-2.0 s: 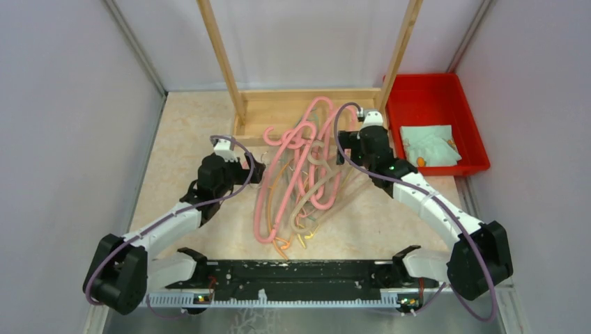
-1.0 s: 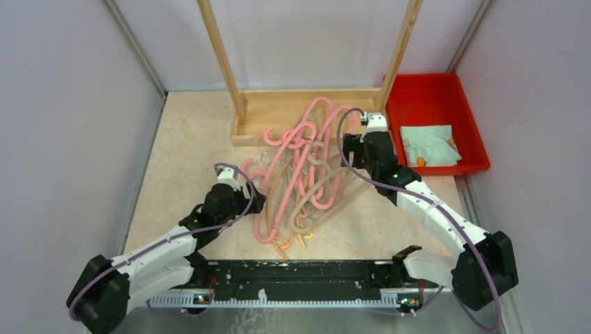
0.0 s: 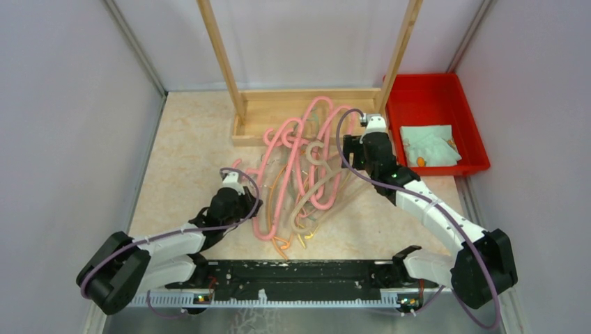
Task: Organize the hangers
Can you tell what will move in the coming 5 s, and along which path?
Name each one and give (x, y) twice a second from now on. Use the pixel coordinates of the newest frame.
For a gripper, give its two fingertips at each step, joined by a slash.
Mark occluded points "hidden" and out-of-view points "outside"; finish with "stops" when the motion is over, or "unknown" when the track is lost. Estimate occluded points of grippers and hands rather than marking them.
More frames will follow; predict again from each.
pink plastic hanger: (275, 177) (289, 163) (294, 130) (292, 126) (294, 115) (299, 100) (304, 88) (299, 77) (310, 67) (293, 58) (285, 39)
beige plastic hanger: (333, 189) (351, 199) (358, 207) stops
robot's left gripper: (258, 201)/(260, 201) (267, 194)/(269, 194) (274, 164)/(277, 165) (266, 151)/(268, 151) (270, 133)/(273, 133) (276, 125)/(279, 126) (280, 119)/(283, 120) (262, 121)/(286, 131) (247, 133)/(271, 144) (248, 139)/(272, 148) (244, 139)/(268, 147)
robot's right gripper: (343, 153)/(366, 151) (344, 154)/(366, 153) (348, 155)/(370, 154) (334, 144)/(353, 142) (306, 137)/(321, 134) (294, 133)/(306, 130) (291, 133)/(292, 132) (288, 119)/(288, 119) (297, 104)/(297, 104) (286, 103)/(285, 103) (278, 86)/(278, 86)

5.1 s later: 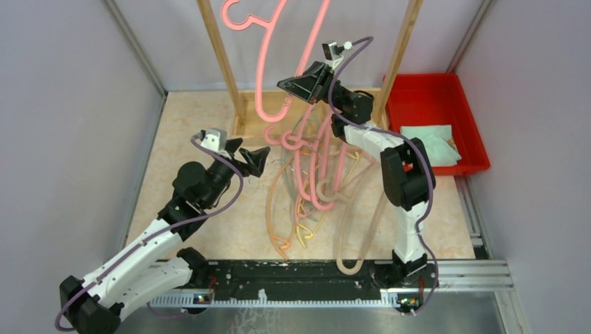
pink plastic hanger: (284, 36) (281, 37) (282, 49) (284, 57) (286, 60) (278, 52) (263, 38) (264, 35) (261, 35) (251, 40) (245, 44)
robot's left gripper: (243, 139)/(268, 147) (243, 140)/(268, 147) (251, 125)/(273, 136) (253, 114)/(272, 122) (270, 110)/(270, 110) (260, 97)/(260, 97) (259, 67)/(259, 67) (248, 58)/(248, 58) (228, 69)/(248, 70) (208, 75)/(236, 77) (204, 110)/(232, 113)
robot's right gripper: (277, 84)/(277, 84) (277, 82)/(276, 82) (278, 98)/(278, 98) (282, 102)/(282, 102) (278, 112)/(278, 112) (305, 115)/(297, 119) (313, 124)/(307, 130) (319, 140)/(313, 145) (320, 151)/(319, 153) (326, 163)/(342, 163) (335, 174)/(356, 176)

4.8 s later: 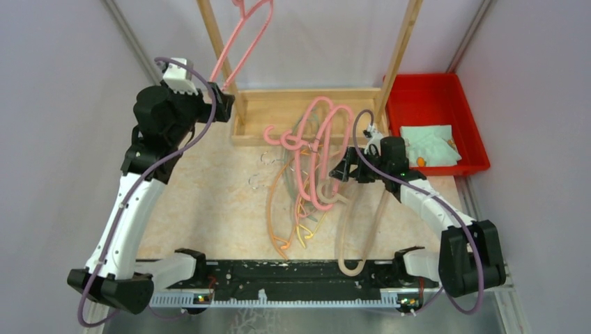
pink plastic hanger: (242, 44) (249, 43) (256, 42) (249, 46) (254, 43) (251, 45) (248, 46) stops
beige plastic hanger: (359, 209) (359, 209) (359, 209) (360, 209) (370, 191) (367, 172) (361, 156) (355, 141) (354, 115) (340, 77) (314, 41)
robot's left gripper: (203, 93)/(231, 96) (223, 141)/(247, 145) (247, 159)/(268, 166) (253, 165)/(274, 172) (263, 166)/(280, 177) (291, 184)/(300, 202) (315, 187)/(323, 208) (322, 186)/(332, 206) (334, 187)/(334, 187) (316, 126)/(316, 126) (291, 110)/(291, 110)
robot's right gripper: (330, 173)/(349, 174) (351, 174)/(365, 177) (355, 182)/(371, 188) (359, 180)/(359, 181) (370, 157)/(372, 158) (372, 137)/(373, 138) (368, 118)/(369, 119) (364, 107)/(364, 108) (363, 100)/(363, 101) (357, 123)/(366, 131) (357, 132)/(368, 139)

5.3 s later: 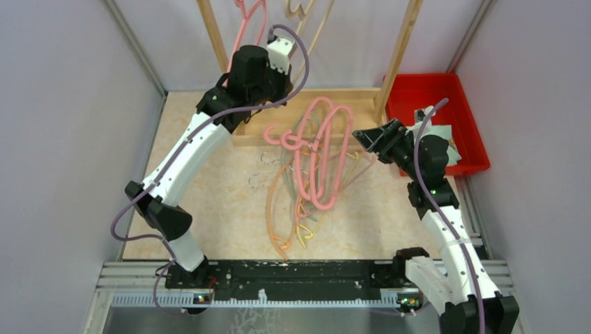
beige plastic hanger: (304, 33) (287, 32) (276, 34) (272, 39) (268, 42) (265, 45) stops
pink plastic hanger: (326, 155) (326, 155) (326, 155) (326, 155) (326, 155) (326, 155) (324, 154) (320, 150) (316, 138) (316, 122) (323, 110)
robot's left gripper: (290, 86)/(290, 86) (279, 77)/(279, 77) (270, 74)/(270, 74) (254, 74)/(264, 76) (227, 69)/(256, 76) (225, 91)/(251, 100) (232, 119)/(255, 129) (237, 127)/(258, 136) (240, 131)/(260, 140) (264, 157)/(279, 168) (292, 158)/(307, 169)
robot's right gripper: (355, 132)/(366, 139) (354, 131)/(365, 138) (353, 135)/(364, 143) (353, 138)/(364, 146) (350, 142)/(363, 150) (341, 151)/(354, 159) (335, 158)/(345, 165) (333, 158)/(334, 159) (323, 146)/(324, 146) (329, 126)/(330, 126) (336, 118)/(336, 118)

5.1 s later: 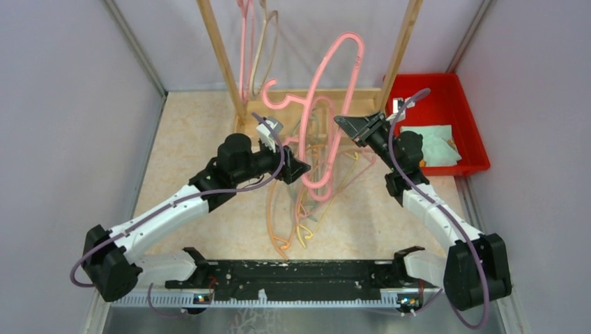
pink plastic hanger: (324, 108) (332, 99) (329, 83) (324, 65) (311, 44) (305, 39) (300, 37) (301, 38) (298, 42) (294, 45) (293, 45)
robot's left gripper: (295, 156)/(310, 166) (315, 154)/(316, 154) (326, 164)/(328, 165) (292, 106)/(292, 106) (294, 74)/(294, 74) (287, 62)/(287, 62) (284, 69)/(288, 70) (259, 72)/(286, 79) (244, 102)/(272, 111) (251, 124)/(275, 132) (259, 151)/(280, 159)
robot's right gripper: (336, 118)/(337, 118) (344, 116)/(344, 116) (339, 124)/(351, 132) (348, 127)/(368, 134) (351, 129)/(372, 135) (352, 130)/(373, 137) (352, 131)/(374, 138) (350, 133)/(371, 140) (341, 143)/(361, 150) (330, 152)/(346, 158) (324, 156)/(333, 160)

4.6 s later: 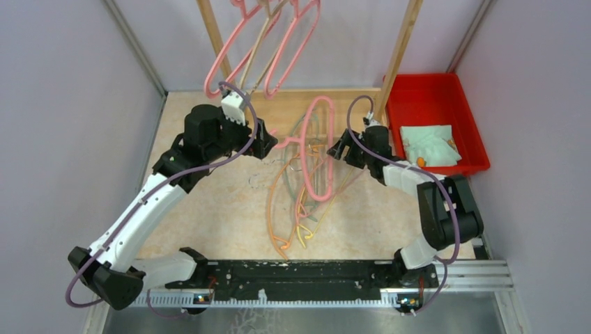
pink plastic hanger: (240, 45) (241, 47) (242, 47) (243, 47) (244, 48) (245, 48) (245, 48) (250, 46) (253, 44) (251, 45) (248, 46)
beige plastic hanger: (264, 44) (268, 46) (268, 47) (268, 47) (269, 47) (269, 47) (266, 46) (272, 44) (278, 44) (274, 45) (272, 45)
pink plastic hanger: (293, 45) (293, 44) (294, 45) (293, 45) (293, 45) (293, 45) (310, 42) (309, 43) (299, 45) stops
pink plastic hanger: (311, 147) (311, 147) (310, 145) (312, 133) (314, 122) (316, 119) (328, 122) (345, 142) (366, 130) (353, 79) (346, 46)
robot's left gripper: (254, 131)/(277, 140) (259, 154)/(280, 161) (264, 156)/(284, 163) (277, 168)/(295, 175) (289, 168)/(307, 175) (313, 172)/(326, 178) (328, 179)/(328, 179) (325, 198)/(325, 199) (340, 197)/(340, 197) (327, 145)/(327, 145) (327, 110)/(327, 110)
robot's right gripper: (328, 152)/(343, 157) (324, 158)/(329, 160) (326, 153)/(327, 154) (328, 136)/(329, 136) (328, 132)/(329, 132) (329, 138)/(330, 139) (337, 140)/(338, 141) (341, 151)/(353, 157) (349, 148)/(364, 155) (353, 137)/(370, 141) (352, 138)/(370, 143)

